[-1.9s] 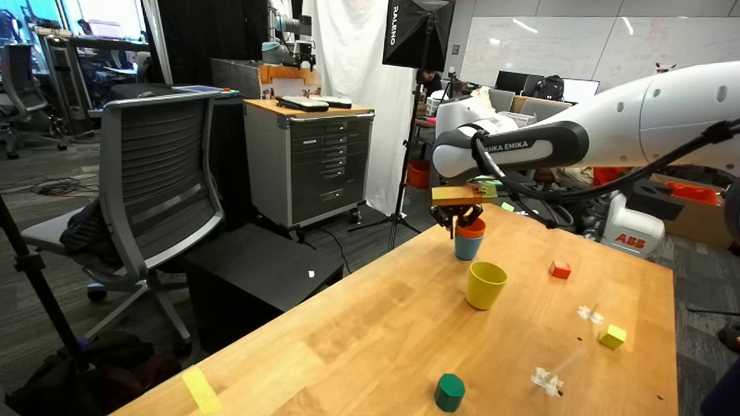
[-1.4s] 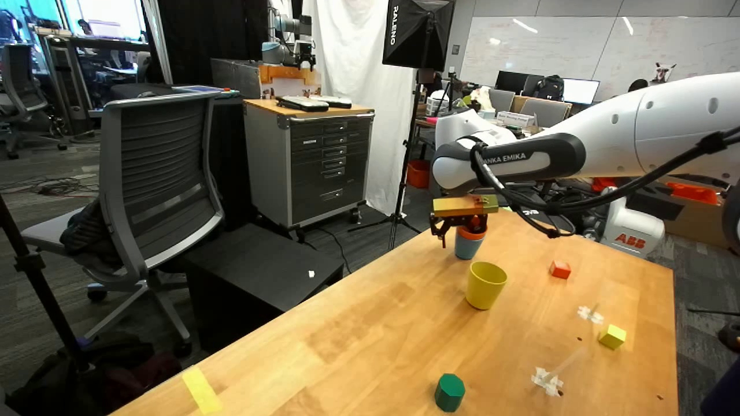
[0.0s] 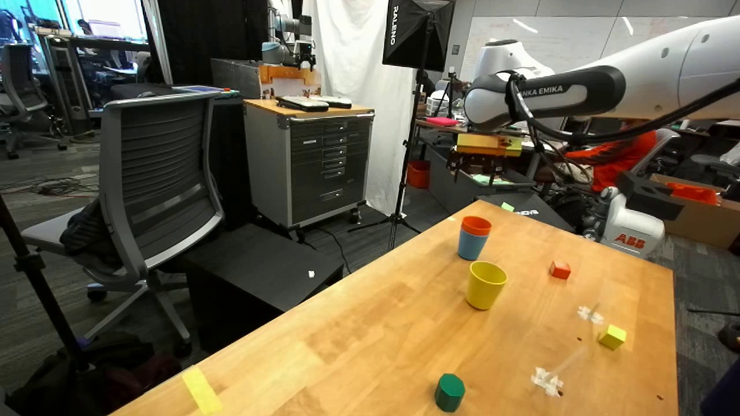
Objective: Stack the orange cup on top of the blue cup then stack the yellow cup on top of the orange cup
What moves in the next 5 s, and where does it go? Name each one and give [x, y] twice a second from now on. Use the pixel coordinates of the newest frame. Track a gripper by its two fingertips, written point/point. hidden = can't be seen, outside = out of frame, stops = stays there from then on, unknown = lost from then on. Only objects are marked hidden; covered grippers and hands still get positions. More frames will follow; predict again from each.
gripper: [491, 184]/[459, 181] [510, 148]/[477, 144] [504, 148]/[472, 144] [506, 153]/[473, 149] [480, 140]/[447, 136] [463, 131]/[430, 130] [463, 121]/[430, 121] [469, 130]/[437, 132] [466, 146]/[439, 157] [445, 159]/[426, 177] [431, 164]/[418, 186]

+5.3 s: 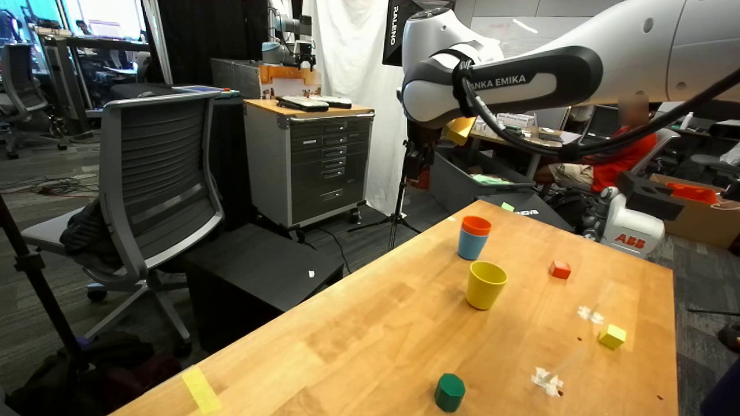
gripper: [431, 164]/[419, 186] [429, 177]/[418, 199] [405, 209]/[399, 235] [393, 214]/[388, 241] [408, 214]/[405, 241] [411, 215]/[410, 242] [411, 215]/[410, 243] [379, 252]/[382, 284] [367, 260]/[372, 295] [356, 240]/[360, 274] [340, 233]/[345, 267]

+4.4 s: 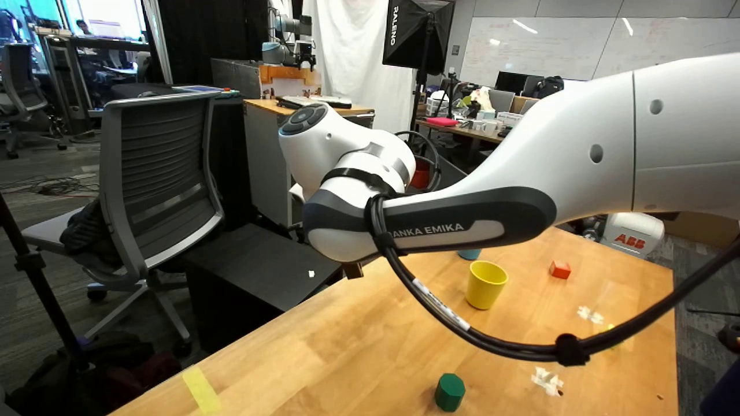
gripper: [357, 240]/[360, 274] [345, 236]/[350, 270] [337, 232]/[342, 266] [337, 232]/[343, 267] [328, 227]/[332, 263] [304, 226]/[304, 265] [298, 228]/[297, 268] [314, 241]/[313, 280] [309, 257]/[310, 298] [294, 307]/[305, 352] [282, 304]/[292, 351]

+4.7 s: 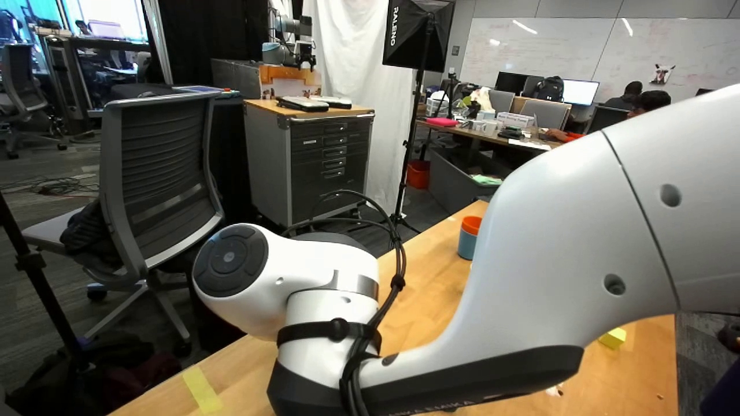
yellow cup: hidden [486, 285] hidden [486, 285] hidden [486, 285] [486, 285] [486, 285] [486, 285] [483, 285] [469, 284]
gripper: [289, 308]/[302, 353] [268, 286]/[275, 335] [258, 244]/[264, 297] [311, 222]/[315, 276] [427, 262]/[432, 313] [492, 249]/[496, 295] [485, 261]/[490, 307] [479, 278]/[484, 322] [489, 268]/[493, 308] [478, 277]/[481, 314] [466, 300]/[468, 315]

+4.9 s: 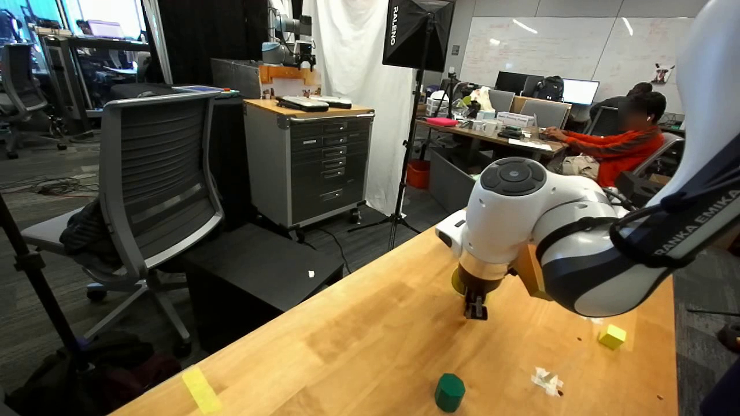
yellow cup: [471, 284] [460, 281] [447, 278] [453, 259] [471, 230] [490, 206] [502, 194] [497, 191] [478, 203] [472, 201] [472, 198]
gripper: [467, 297]/[469, 315] [462, 300]/[462, 304] [447, 298]/[448, 300] [442, 280]/[443, 283] [462, 242]/[462, 244] [489, 219]/[489, 221] [503, 201]/[503, 203] [492, 202]/[491, 204] [468, 219]/[468, 221] [469, 209]/[469, 210] [468, 206]/[468, 207]

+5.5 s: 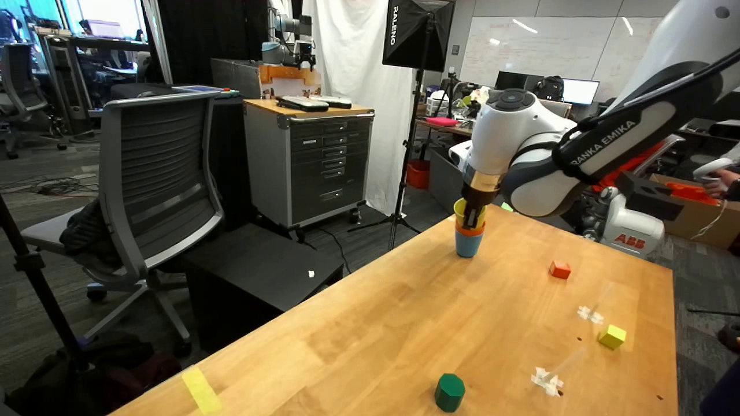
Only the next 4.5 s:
yellow cup: [469, 216] [472, 224] [469, 226] [466, 228] [466, 224] [465, 222] [473, 220] [489, 221] stops
orange cup: [469, 231] [472, 233] [469, 234] [466, 235] [466, 232] [465, 231] [472, 230] [486, 231] stops
blue cup: [468, 243] [470, 243] [468, 242] [466, 240] [466, 240] [464, 240] [469, 240] [484, 240] stops
gripper: [466, 226]/[466, 227] [469, 233]/[468, 238] [469, 228]/[465, 248] [465, 229]/[462, 242] [462, 232]/[462, 233] [462, 228]/[462, 229] [468, 223]/[468, 225] [489, 223]/[489, 225] [494, 216]/[489, 230] [494, 207]/[487, 229]

